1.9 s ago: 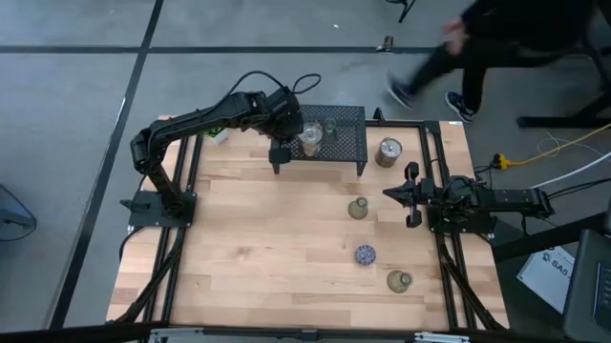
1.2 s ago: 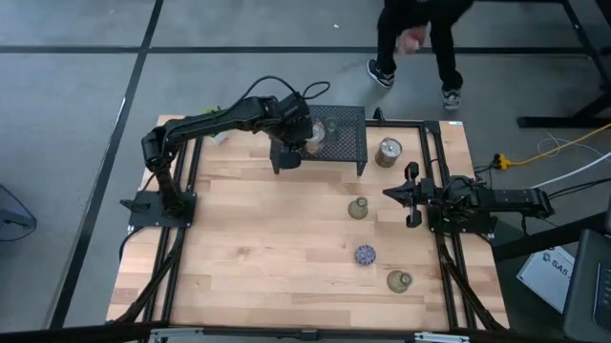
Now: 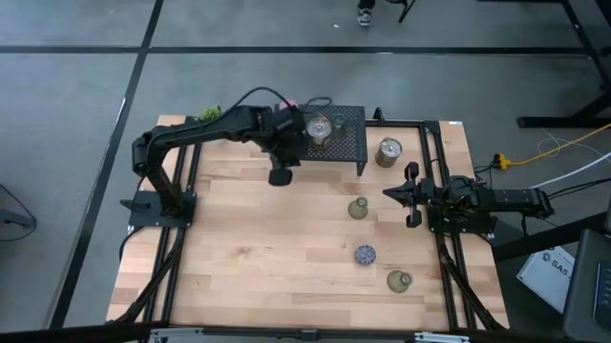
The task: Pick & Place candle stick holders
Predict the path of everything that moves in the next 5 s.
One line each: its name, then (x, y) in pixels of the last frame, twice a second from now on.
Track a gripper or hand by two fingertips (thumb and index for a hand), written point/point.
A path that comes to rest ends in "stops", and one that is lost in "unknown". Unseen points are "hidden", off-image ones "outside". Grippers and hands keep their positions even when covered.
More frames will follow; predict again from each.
robot's left gripper: (300, 165)/(300, 165) (293, 183)/(293, 184) (278, 185)/(278, 185) (267, 185)/(267, 186) (255, 195)/(255, 195) (248, 201)/(248, 201) (244, 202)/(244, 202) (243, 195)/(243, 195) stops

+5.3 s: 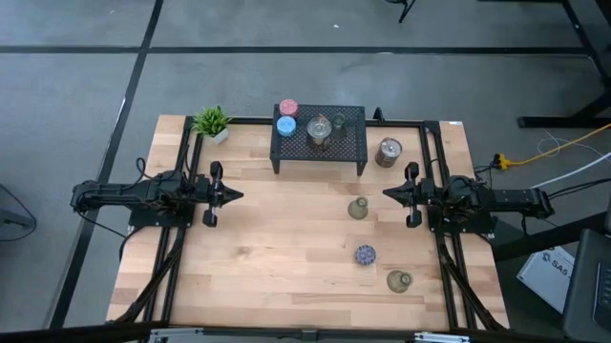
robot's right gripper: (383, 191)/(383, 191) (384, 192)/(384, 192) (387, 185)/(387, 185) (389, 175)/(389, 175) (382, 170)/(382, 163) (369, 173)/(371, 157) (359, 175)/(360, 157) (347, 174)/(349, 156) (343, 175)/(345, 157) (342, 172)/(345, 154) (333, 179)/(336, 162)

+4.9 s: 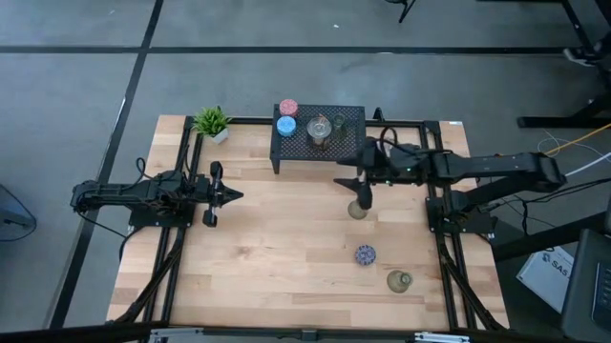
green glass candlestick holder: (339, 127) (339, 127) (339, 127) (339, 127) (339, 127) (339, 127) (339, 127) (341, 127) (345, 130) (350, 133) (350, 135)
robot's right gripper: (334, 179)/(337, 162) (336, 169)/(340, 156) (347, 140)/(352, 133) (340, 129)/(350, 116) (333, 122)/(345, 110) (333, 121)/(344, 110) (335, 120)/(343, 112) (337, 121)/(343, 114) (342, 126)/(349, 119) (346, 129)/(353, 121) (345, 127)/(355, 116)

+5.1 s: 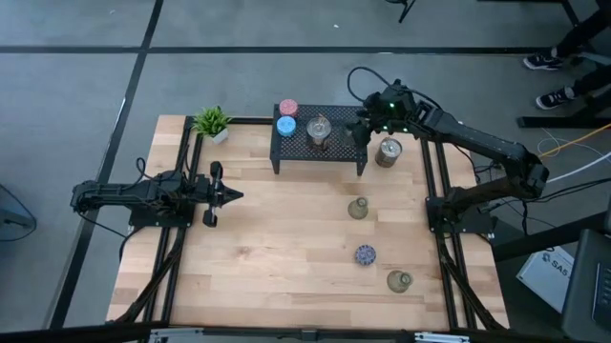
robot's right gripper: (346, 125)/(356, 114) (342, 136)/(349, 122) (333, 159)/(336, 143) (329, 160)/(331, 151) (319, 166)/(320, 163) (315, 161)/(315, 160) (312, 163)/(312, 162) (314, 161)/(314, 160) (319, 154)/(319, 154) (318, 147)/(318, 146) (321, 136)/(322, 135)

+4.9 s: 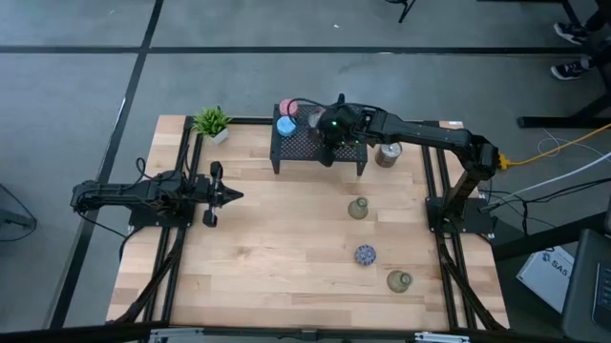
hand on the left: outside outside outside outside outside outside outside (8, 44)/(17, 35) (20, 24)/(26, 14) outside outside
robot's right gripper: (321, 137)/(322, 136) (319, 137)/(320, 136) (312, 142)/(312, 141) (307, 133)/(307, 132) (309, 130)/(309, 130) (312, 132)/(312, 131) (315, 132)/(315, 132) (319, 125)/(319, 125) (322, 121)/(322, 121) (331, 114)/(331, 114) (336, 107)/(336, 107)

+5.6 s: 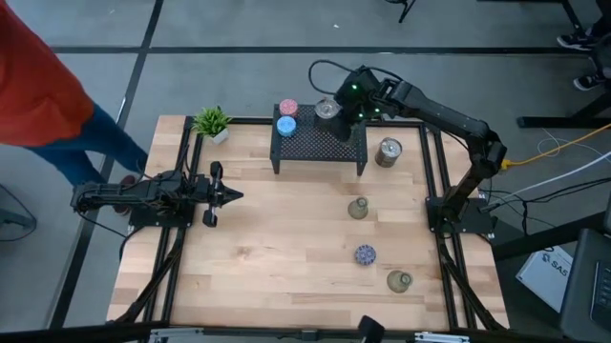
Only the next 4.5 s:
hand on the left: outside outside (127, 99)/(134, 112) (136, 71)/(148, 80) (145, 42)/(162, 48) (149, 22)/(168, 25) (131, 39)/(144, 43) (120, 50)/(130, 53) outside outside
robot's right gripper: (335, 118)/(335, 118) (338, 121)/(338, 120) (335, 120)/(335, 119) (331, 115)/(331, 114) (320, 120)/(320, 120) (317, 115)/(318, 115) (321, 114)/(321, 113) (318, 118)/(318, 118) (333, 122)/(333, 121) (349, 125)/(350, 125)

